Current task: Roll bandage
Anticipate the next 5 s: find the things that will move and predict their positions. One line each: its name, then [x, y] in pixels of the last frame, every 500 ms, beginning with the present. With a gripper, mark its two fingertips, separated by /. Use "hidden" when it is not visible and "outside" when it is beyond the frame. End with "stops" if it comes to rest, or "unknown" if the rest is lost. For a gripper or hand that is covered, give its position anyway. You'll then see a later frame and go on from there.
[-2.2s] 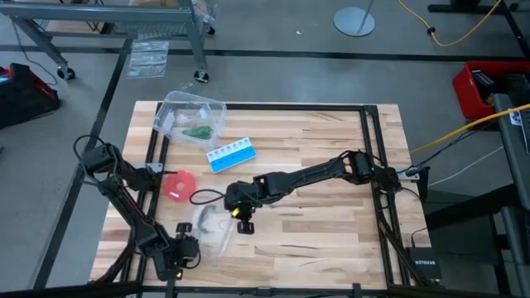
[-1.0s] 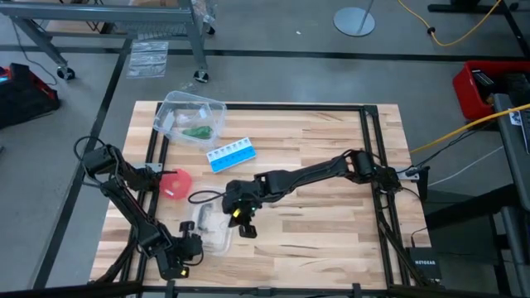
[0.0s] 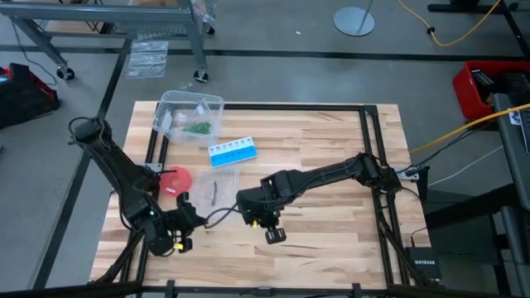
clear lid with black handle: [214, 192] [214, 184] [216, 177] [217, 171] [218, 168] [218, 166] [219, 164] [220, 166] [222, 169] stops
robot's left gripper: [209, 222]/[209, 222] [205, 210]/[205, 210] [208, 202]/[208, 202] [206, 197]/[206, 197] [211, 186]/[211, 186] [213, 184]/[213, 184] [215, 180]/[215, 180] [217, 179]/[217, 179] stops
robot's right gripper: [262, 226]/[262, 226] [278, 221]/[278, 221] [283, 204]/[283, 203] [293, 182]/[293, 181] [270, 198]/[270, 197] [251, 182]/[252, 181] [244, 181]/[248, 171] [223, 186]/[227, 174] [221, 181]/[226, 169] [221, 179]/[227, 169] [223, 176]/[226, 171]

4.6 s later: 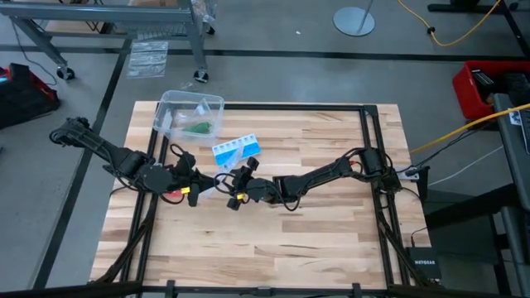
clear lid with black handle: [223, 171] [221, 171] [221, 172] [221, 172] [219, 172] [223, 164] [225, 141] [224, 117] [226, 108] [224, 113] [225, 121]
robot's left gripper: [219, 182]/[219, 182] [219, 182]/[219, 182] [219, 182]/[219, 182] [219, 182]/[219, 182] [219, 180]/[220, 182] [211, 152]/[213, 157] [183, 123]/[185, 126] [160, 109]/[161, 110] [152, 107]/[152, 107] [161, 115]/[161, 115] [181, 114]/[181, 114]
robot's right gripper: [222, 179]/[227, 169] [223, 176]/[226, 172] [224, 175]/[225, 173] [224, 174]/[225, 173] [225, 176]/[226, 174] [232, 170]/[232, 168] [233, 152]/[233, 150] [231, 120]/[232, 119] [235, 113]/[235, 111] [232, 118]/[232, 116] [232, 122]/[233, 121]

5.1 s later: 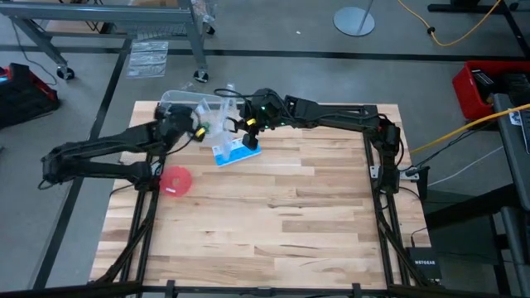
clear lid with black handle: [225, 123] [238, 127] [239, 122] [244, 125] [241, 123] [235, 121] [231, 122] [233, 113] [237, 120] [230, 125] [225, 128]
clear plastic box: [189, 118] [189, 118] [209, 125] [220, 128] stops
blue and white pill organizer: [236, 151] [236, 151] [245, 162] [250, 169] stops
robot's left gripper: [188, 112]/[189, 112] [210, 120]/[210, 120] [236, 139]/[236, 139] [247, 139]/[247, 139] [223, 103]/[223, 103] [204, 113]/[204, 113] [197, 113]/[198, 113] stops
robot's right gripper: [234, 124]/[235, 123] [246, 131]/[247, 129] [252, 122]/[252, 120] [261, 127]/[261, 126] [254, 124]/[255, 122] [245, 125]/[245, 123] [240, 125]/[240, 123] [242, 112]/[242, 110] [247, 124]/[247, 123] [247, 131]/[247, 130] [240, 129]/[241, 128]

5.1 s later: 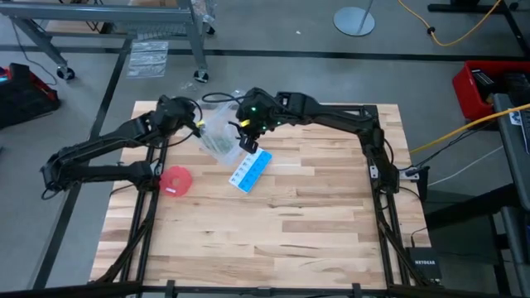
clear lid with black handle: [224, 128] [219, 125] [218, 122] [218, 127] [220, 134] [224, 138] [228, 140] [230, 137] [240, 137] [252, 137] [254, 129]
robot's left gripper: [196, 108]/[196, 108] [180, 99]/[180, 99] [174, 100]/[174, 100] [167, 96]/[167, 96] [165, 98]/[165, 98] [180, 108]/[180, 108] [193, 113]/[193, 113] [188, 101]/[188, 101] [183, 99]/[183, 99] [178, 100]/[178, 100] [177, 105]/[177, 105]
robot's right gripper: [240, 130]/[240, 129] [233, 127]/[234, 126] [233, 124]/[233, 123] [233, 128]/[233, 127] [235, 137]/[236, 136] [236, 139]/[237, 137] [238, 140]/[239, 138] [241, 137]/[242, 136] [249, 134]/[250, 133] [262, 138]/[262, 137] [267, 128]/[268, 126]

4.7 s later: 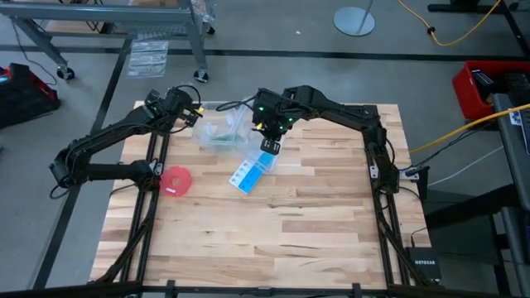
clear lid with black handle: [257, 137] [252, 124] [247, 112] [241, 104] [236, 106] [232, 113] [228, 112] [227, 114] [230, 120] stops
clear plastic box: [224, 127] [225, 127] [226, 127] [223, 127] [216, 127] [215, 127] [211, 127] [209, 127] [209, 127] [212, 127] [215, 127]
robot's left gripper: [176, 101]/[176, 101] [178, 111]/[178, 111] [180, 111]/[180, 111] [180, 109]/[180, 109] [180, 109]/[180, 109] [180, 109]/[180, 109] [180, 109]/[180, 109] [179, 101]/[179, 101] [173, 106]/[173, 106] [168, 120]/[168, 120] [181, 122]/[181, 122]
robot's right gripper: [265, 137]/[265, 135] [263, 124]/[264, 122] [260, 112]/[261, 111] [254, 107]/[254, 105] [247, 108]/[248, 106] [244, 115]/[244, 114] [239, 113]/[239, 112] [238, 113]/[238, 112] [242, 121]/[242, 119] stops

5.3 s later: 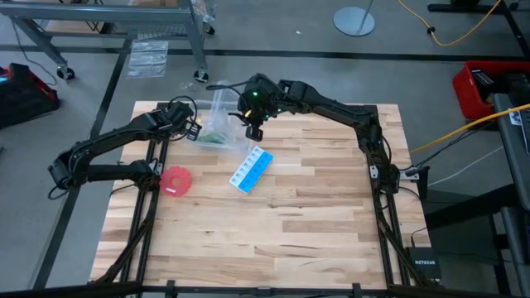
clear lid with black handle: [230, 118] [228, 115] [227, 118] [228, 124] [233, 127] [240, 129] [248, 130] [248, 130] [248, 130] [238, 129] [224, 127]
robot's left gripper: [181, 123]/[181, 123] [181, 123]/[181, 123] [185, 124]/[185, 124] [185, 125]/[185, 125] [179, 120]/[179, 120] [177, 121]/[177, 121] [170, 117]/[170, 117] stops
robot's right gripper: [241, 119]/[242, 118] [243, 114]/[243, 112] [235, 118]/[235, 116] [232, 119]/[233, 117] [233, 121]/[233, 120] [235, 117]/[235, 116] [271, 108]/[271, 107] [290, 114]/[290, 114] [294, 128]/[294, 128] [276, 133]/[276, 133] [260, 136]/[260, 136]

